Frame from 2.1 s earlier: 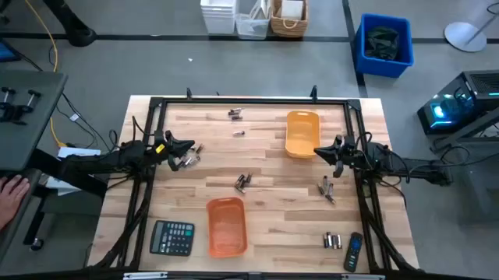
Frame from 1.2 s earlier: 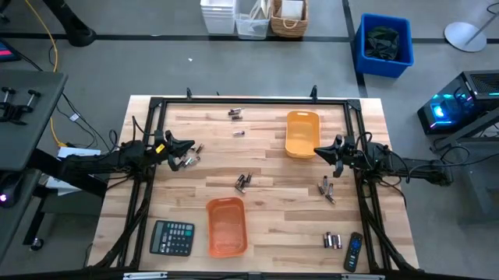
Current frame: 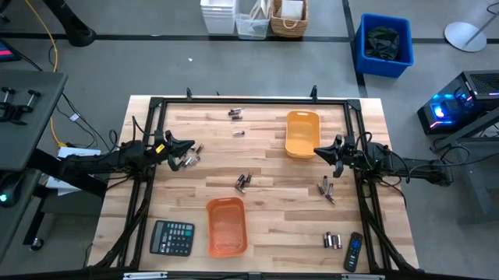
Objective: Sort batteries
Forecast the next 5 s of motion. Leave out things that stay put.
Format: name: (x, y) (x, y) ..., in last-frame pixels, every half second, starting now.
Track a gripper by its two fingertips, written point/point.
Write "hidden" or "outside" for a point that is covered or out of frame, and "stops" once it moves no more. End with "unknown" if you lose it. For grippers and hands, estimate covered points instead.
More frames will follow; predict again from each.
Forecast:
robot's right gripper: (314, 150)/(314, 150) (314, 150)/(314, 150) (314, 150)/(314, 150) (314, 150)/(314, 150) (314, 150)/(314, 150) (315, 146)/(315, 146) (327, 138)/(327, 138) (332, 190)/(336, 187) (333, 191)/(340, 192) (330, 188)/(337, 189) (333, 190)/(335, 190)

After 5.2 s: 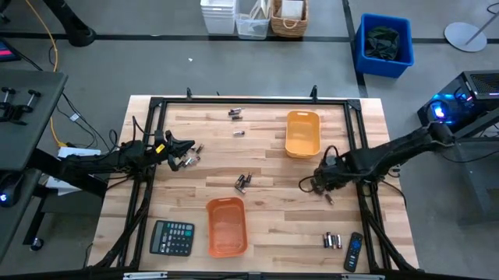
silver battery: hidden hidden hidden (324, 182) (324, 182) hidden hidden hidden hidden hidden (306, 124)
black and copper battery: (329, 199) (324, 202) (319, 206) (313, 209) stops
robot's right gripper: (325, 187)/(327, 186) (311, 137)/(315, 137) (312, 159)/(322, 157) (321, 173)/(332, 172) (324, 180)/(335, 181) (320, 181)/(330, 182) (324, 179)/(326, 179) (322, 147)/(324, 147) (309, 134)/(315, 134) (305, 188)/(311, 185) (330, 238)/(339, 236)

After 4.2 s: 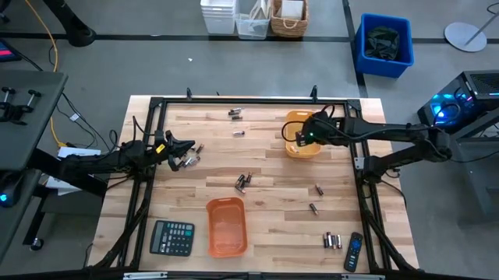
black and copper battery: (325, 241) hidden hidden hidden hidden hidden hidden hidden hidden (313, 219) (313, 219)
robot's right gripper: (305, 135)/(313, 134) (321, 218)/(329, 215) (325, 236)/(335, 235) (322, 234)/(330, 233) (326, 233)/(334, 232) (324, 229)/(332, 229) (327, 239)/(335, 239) (330, 238)/(333, 231) (331, 236)/(329, 229) (329, 230)/(329, 228) (320, 169)/(321, 167)

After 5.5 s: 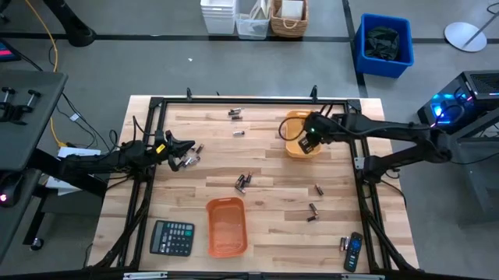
black and copper battery: (342, 244) (342, 244) (342, 244) hidden hidden hidden (294, 225) (280, 221) (268, 217) (258, 215) (250, 213)
silver battery: (346, 243) (346, 243) (346, 243) hidden hidden hidden hidden hidden (300, 143) stops
robot's right gripper: (307, 137)/(313, 133) (309, 189)/(316, 184) (343, 250)/(352, 243) (346, 250)/(351, 242) (335, 238)/(340, 230) (336, 233)/(337, 231) (313, 194)/(315, 193) (301, 138)/(306, 137) (254, 121)/(260, 118) (243, 131)/(245, 124) (239, 134)/(242, 126)

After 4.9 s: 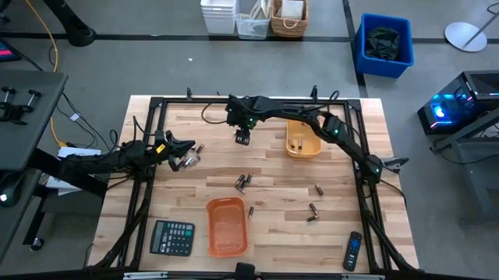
silver battery: (239, 133) (239, 133) (244, 136) (245, 139) hidden hidden hidden hidden hidden (295, 145) (295, 145)
robot's left gripper: (195, 142)/(195, 142) (195, 142)/(195, 142) (195, 142)/(195, 142) (195, 142)/(195, 142) (195, 142)/(195, 142) (195, 142)/(195, 142) (195, 143)/(195, 143) (195, 143)/(195, 143) (195, 143)/(195, 143) (194, 141)/(194, 141) (192, 130)/(192, 130)
robot's right gripper: (240, 134)/(242, 126) (229, 130)/(235, 122) (234, 133)/(242, 129) (238, 133)/(245, 130) (242, 140)/(247, 137) (262, 123)/(263, 122) (298, 124)/(299, 123) (305, 131)/(308, 131) (293, 131)/(302, 129) (266, 130)/(272, 127) (264, 118)/(270, 115)

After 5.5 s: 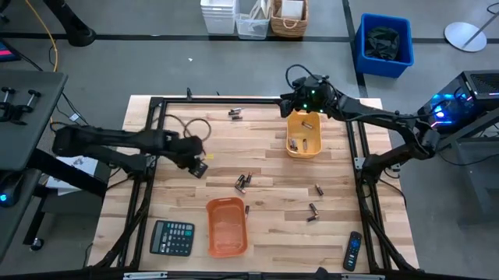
robot's left gripper: (196, 167)/(200, 170) (191, 159)/(198, 166) (192, 150)/(198, 157) (194, 152)/(200, 160) (191, 157)/(196, 165) (192, 159)/(193, 160) (210, 191)/(209, 193) (224, 212)/(223, 219) (198, 151)/(204, 158) (191, 134)/(191, 143) (190, 140)/(188, 148)

